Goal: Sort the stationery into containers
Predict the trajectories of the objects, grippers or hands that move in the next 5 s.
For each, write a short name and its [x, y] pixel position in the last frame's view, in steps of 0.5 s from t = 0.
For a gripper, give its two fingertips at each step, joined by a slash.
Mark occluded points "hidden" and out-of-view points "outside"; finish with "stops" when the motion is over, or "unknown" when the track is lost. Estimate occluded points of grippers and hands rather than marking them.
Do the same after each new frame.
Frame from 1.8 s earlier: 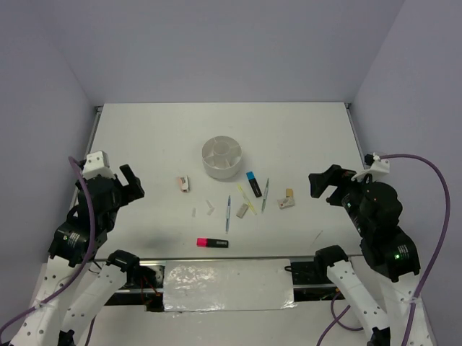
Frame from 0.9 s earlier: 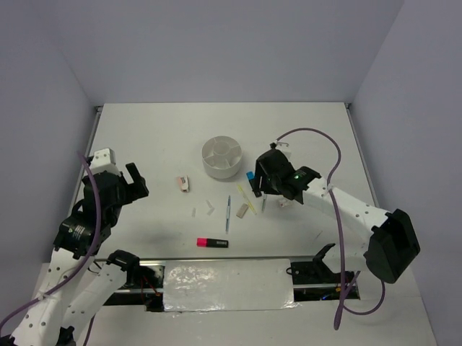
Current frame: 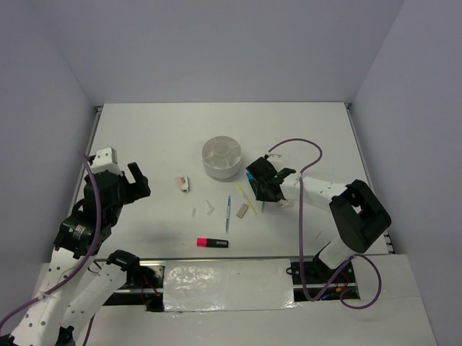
green pen: [265, 195] [266, 195] [270, 195] [279, 179] [282, 179] [279, 190] [277, 191] [271, 194] [240, 213] [213, 216] [204, 209]
clear pen cap: [193, 212] [193, 212] [193, 212] [193, 212] [193, 212] hidden hidden hidden [188, 166] [193, 170] [195, 174]
robot's left gripper: [119, 184]/[146, 178] [119, 184]/[146, 178] [120, 184]/[147, 178] [145, 185]/[170, 180] [184, 205]/[200, 206] [186, 209]/[199, 210] [188, 211]/[195, 211] [192, 210]/[194, 211] [192, 176]/[194, 176] [192, 170]/[193, 170] [194, 173]/[195, 173]
robot's right gripper: [262, 197]/[269, 197] [265, 196]/[269, 197] [271, 192]/[271, 192] [279, 161]/[279, 161] [280, 184]/[280, 184] [278, 188]/[278, 188] [276, 189]/[276, 189] [273, 191]/[273, 191] [240, 210]/[240, 210] [210, 215]/[210, 215] [203, 207]/[203, 207]

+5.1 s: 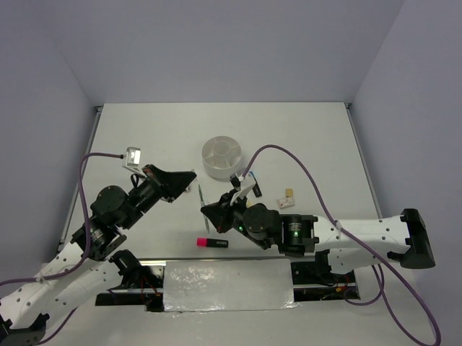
green pen: [204, 209] [203, 208] [203, 206] [204, 203] [203, 197] [203, 199] [204, 203] [202, 205] [201, 202] [198, 193] [193, 187]
robot's left gripper: [194, 173]/[195, 173] [194, 173]/[195, 173] [196, 175]/[198, 175] [198, 175]/[198, 175] [201, 178]/[205, 180] [207, 184]/[208, 185] [202, 177]/[209, 190] [195, 169]/[201, 176] [200, 171]/[200, 172] [193, 165]/[193, 165] [197, 164]/[197, 165]
robot's right gripper: [203, 207]/[203, 207] [202, 206]/[202, 206] [202, 205]/[202, 205] [203, 197]/[203, 197] [200, 190]/[200, 190] [190, 201]/[197, 196] [191, 206]/[193, 204] [190, 208]/[191, 206] [190, 206]/[191, 205] [190, 197]/[191, 195] [183, 197]/[184, 195]

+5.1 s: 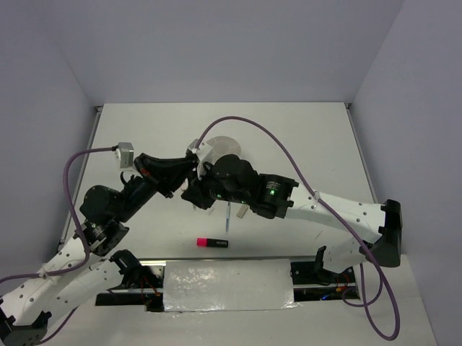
green pen: [192, 186] [198, 177] [222, 148] [228, 137] [222, 138] stops
clear pen cap: hidden [201, 159] [223, 133] [229, 123] [223, 125] hidden [221, 133] stops
robot's left gripper: [197, 162]/[198, 162] [166, 153]/[186, 152] [143, 162]/[169, 158] [146, 186]/[172, 189] [150, 187]/[175, 192] [151, 187]/[176, 192] [151, 187]/[176, 192] stops
robot's right gripper: [182, 194]/[183, 192] [188, 181]/[190, 179] [226, 142]/[228, 142] [220, 142]/[222, 142] [215, 135]/[217, 135] [210, 136]/[221, 132] [218, 124]/[237, 119] [246, 169]/[259, 164] [245, 193]/[255, 189] [243, 195]/[250, 192] [243, 197]/[248, 195]

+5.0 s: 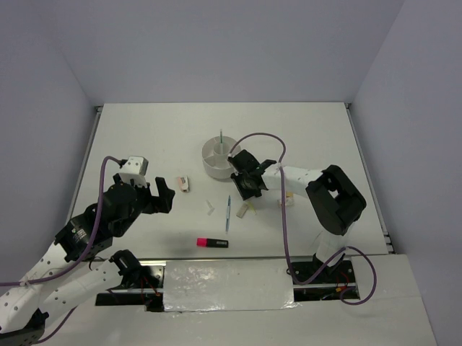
yellow pen: [247, 199] [248, 195] [249, 192] [259, 183] [272, 190] [273, 195] [273, 197] [272, 198] [272, 198] [271, 199] [255, 205]
robot's left gripper: [147, 187]/[174, 191] [147, 187]/[174, 191] [150, 188]/[176, 191] [174, 193]/[199, 194] [190, 196]/[207, 191] [197, 197]/[210, 192] [198, 203]/[209, 198] [201, 202]/[212, 198] [204, 203]/[210, 201] [208, 201]/[209, 200] [209, 179]/[210, 178]
robot's right gripper: [243, 197]/[248, 195] [244, 197]/[247, 195] [245, 192]/[246, 192] [257, 179]/[258, 179] [271, 188]/[272, 188] [272, 193]/[273, 192] [271, 195]/[272, 195] [270, 196]/[271, 195] [270, 196]/[271, 195] [270, 197]/[271, 197] [256, 201]/[257, 201]

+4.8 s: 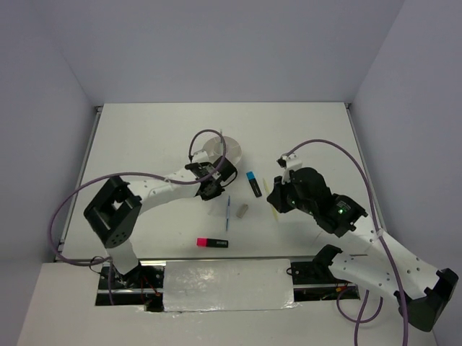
yellow pen: [270, 200] [236, 212] [211, 218] [206, 214] [205, 212] [206, 208] [206, 202] [206, 196] [207, 199] [208, 202] [207, 204]
robot's left gripper: [211, 193]/[213, 192] [199, 172]/[201, 171] [195, 175]/[196, 175] [197, 176]/[197, 176] [199, 176]/[199, 177] [199, 177]/[200, 178] [203, 177]/[204, 178] [202, 176]/[208, 181] [210, 184]/[211, 185] [207, 177]/[213, 189] [204, 172]/[210, 181]
robot's right gripper: [268, 198]/[269, 198] [233, 214]/[234, 213] [208, 214]/[209, 213] [204, 211]/[205, 211] [203, 208]/[204, 208] [204, 206]/[205, 205] [207, 202]/[208, 201] [204, 193]/[205, 192] [198, 199]/[202, 195] [197, 202]/[198, 201] [196, 204]/[197, 202]

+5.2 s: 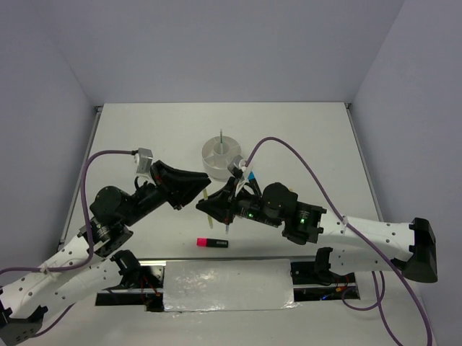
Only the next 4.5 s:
yellow pen: [207, 204] [206, 201] [203, 194] [201, 188] [195, 183] [201, 173] [227, 145] [229, 136] [224, 136] [225, 144]
clear pen cap: hidden hidden hidden hidden [195, 162] [204, 157] [230, 130] [232, 122] [227, 121] hidden
robot's left gripper: [207, 174]/[210, 178] [207, 175]/[208, 175] [201, 166]/[201, 167] [200, 165]/[201, 166] [200, 157]/[203, 160] [163, 149]/[185, 149] [148, 173]/[174, 173] [150, 190]/[175, 196] [155, 191]/[179, 198] [156, 191]/[180, 198]
robot's right gripper: [196, 204]/[197, 203] [195, 198]/[196, 196] [191, 188]/[193, 187] [191, 188]/[192, 186] [182, 180]/[184, 179] [192, 174]/[194, 173] [223, 141]/[225, 141] [222, 129]/[224, 128] [217, 130]/[223, 129] [216, 130]/[228, 126]

